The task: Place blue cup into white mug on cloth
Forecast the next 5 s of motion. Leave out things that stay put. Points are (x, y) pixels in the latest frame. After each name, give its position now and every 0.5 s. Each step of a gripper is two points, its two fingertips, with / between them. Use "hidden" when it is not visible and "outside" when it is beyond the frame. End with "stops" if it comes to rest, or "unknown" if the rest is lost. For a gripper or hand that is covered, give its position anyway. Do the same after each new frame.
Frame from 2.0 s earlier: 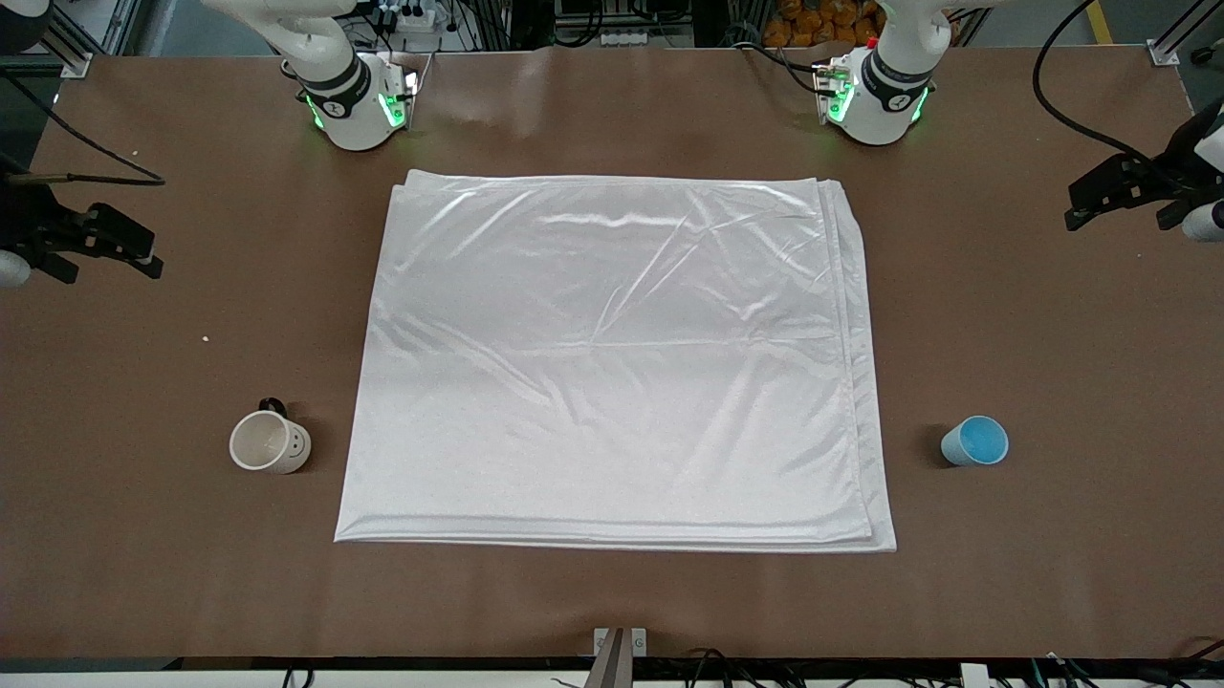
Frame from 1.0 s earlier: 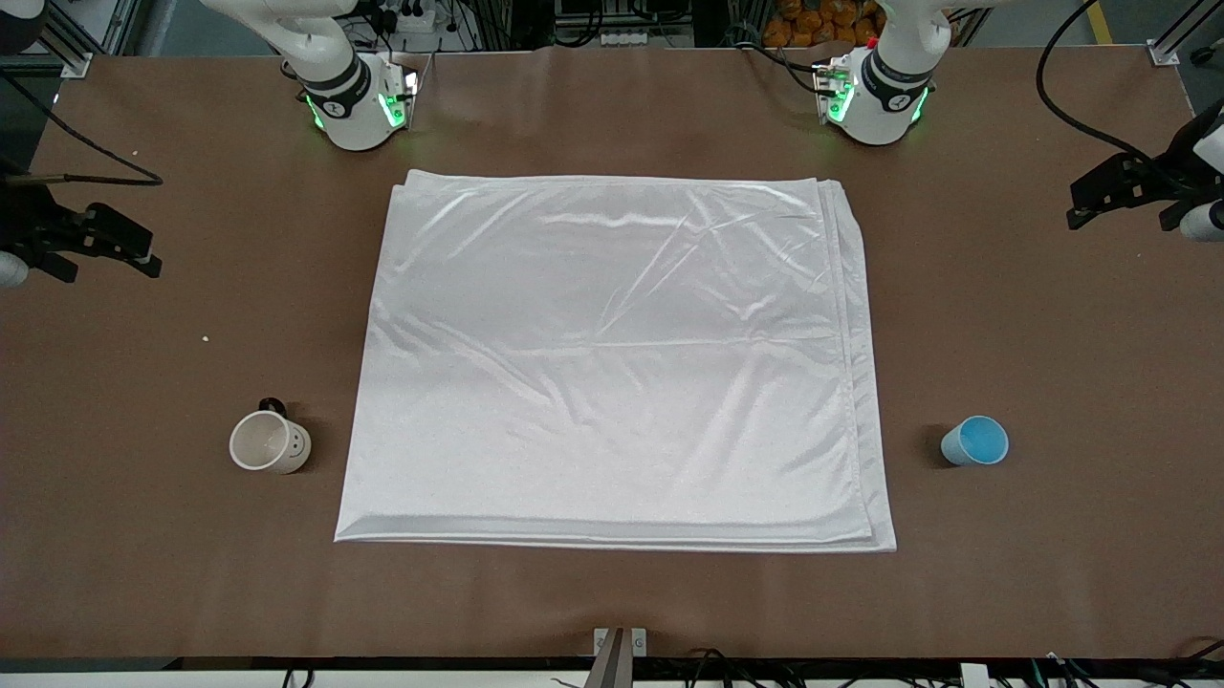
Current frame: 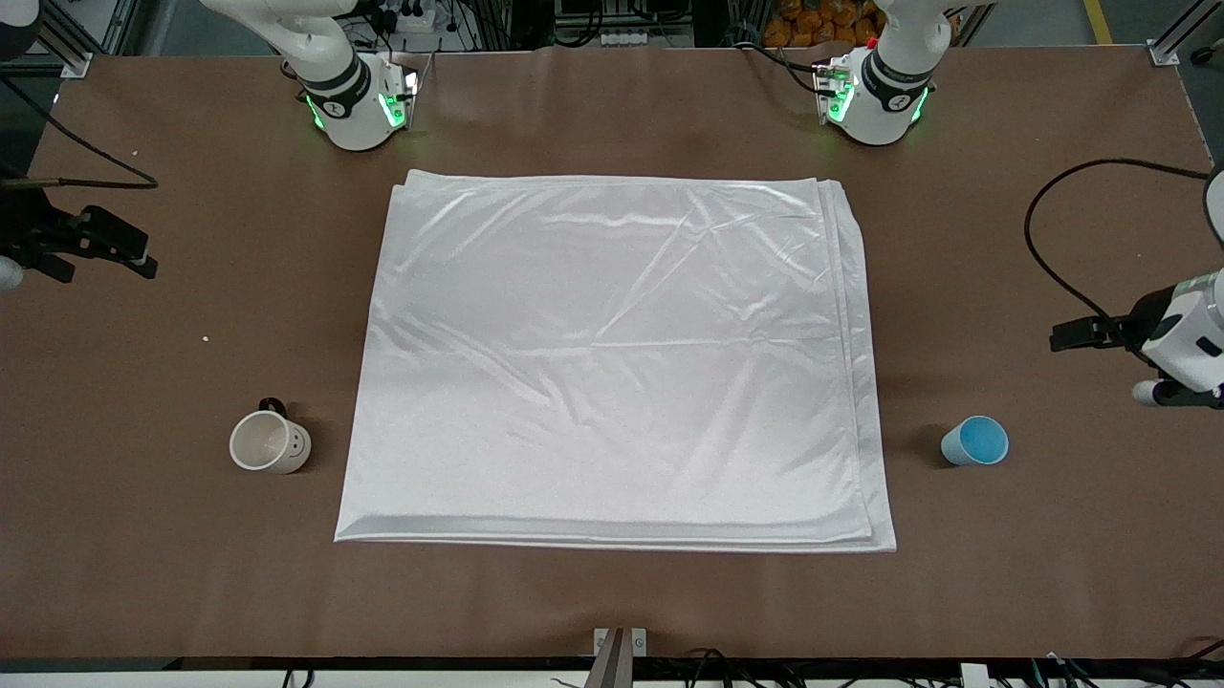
white mug: (270, 440) (270, 440) (270, 440) (270, 440) (270, 440) (267, 441) (283, 430) (417, 406) (526, 386) (575, 377) (598, 372)
blue cup: (975, 441) (975, 441) (975, 441) (975, 441) (975, 441) (978, 447) (982, 454) (953, 446) (883, 434) (804, 420) (751, 407)
left gripper: (153, 275)/(155, 262) (202, 342)/(204, 328) (264, 380)/(266, 365) (283, 413)/(291, 396) (283, 419)/(294, 401) (277, 420)/(287, 405) (289, 403)/(303, 388) (419, 378)/(434, 361) (526, 367)/(541, 350) (575, 361)/(588, 346) (596, 356)/(609, 341)
right gripper: (1052, 350)/(1052, 336) (1020, 401)/(1020, 388) (1014, 428)/(1014, 415) (994, 440)/(1000, 428) (991, 443)/(998, 436) (991, 448)/(1001, 443) (994, 451)/(1004, 446) (967, 444)/(976, 438) (893, 434)/(902, 425) (806, 419)/(815, 408) (748, 404)/(758, 393)

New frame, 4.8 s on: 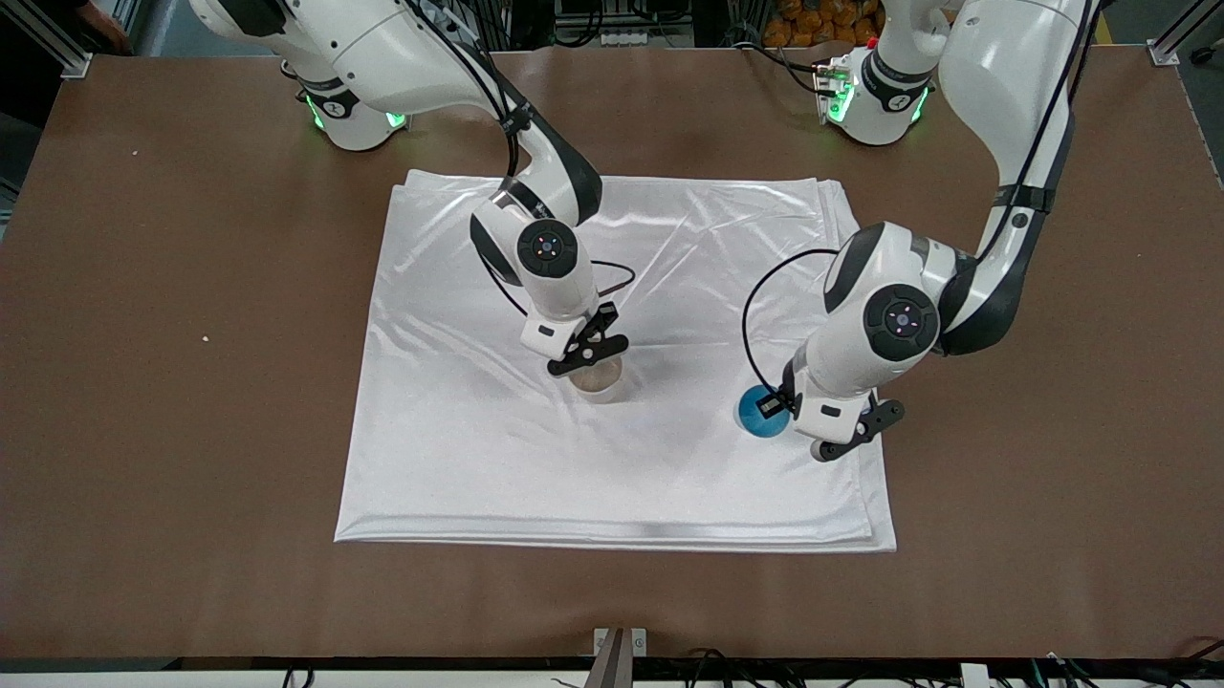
blue cup: (763, 411) (732, 400) (691, 383) (640, 359) (610, 350) (603, 359) stops
left gripper: (597, 359)/(608, 344) (594, 352)/(609, 336) (558, 326)/(574, 311) (428, 300)/(440, 286) (265, 312)/(271, 298) (191, 320)/(197, 307) (188, 321)/(194, 308) stops
right gripper: (761, 409)/(771, 398) (729, 397)/(738, 386) (686, 378)/(695, 367) (633, 352)/(642, 342) (602, 344)/(610, 334) (593, 352)/(601, 341) (591, 357)/(598, 345) (592, 363)/(589, 348) (618, 387)/(604, 372) (687, 434)/(671, 420) (815, 474)/(805, 461)

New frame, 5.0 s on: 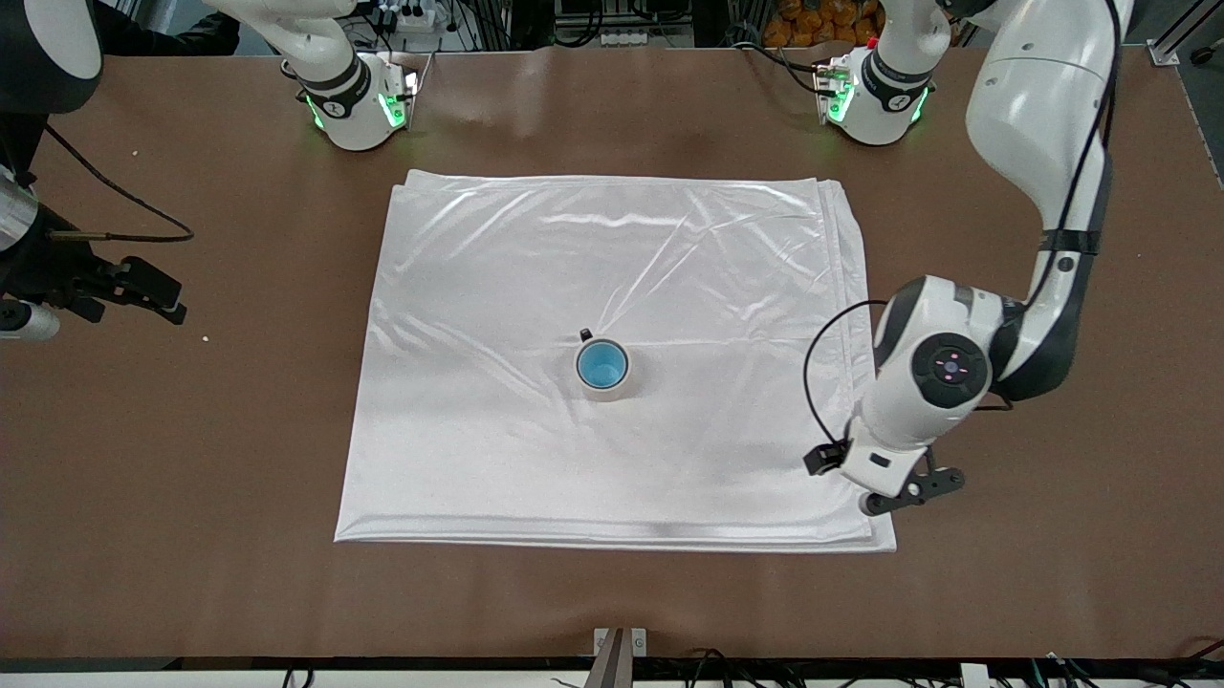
left gripper: (180, 323)/(186, 308) (181, 323)/(186, 308) (182, 323)/(186, 308) (182, 323)/(186, 308) (182, 323)/(186, 308) (182, 323)/(186, 308) (178, 318)/(183, 302) (174, 310)/(180, 295) (171, 303)/(179, 289) stops
right gripper: (815, 474)/(805, 461) (904, 482)/(896, 467) (998, 424)/(994, 409) (1080, 308)/(1075, 293) (1113, 237)/(1109, 222) (1091, 218)/(1085, 203) stops

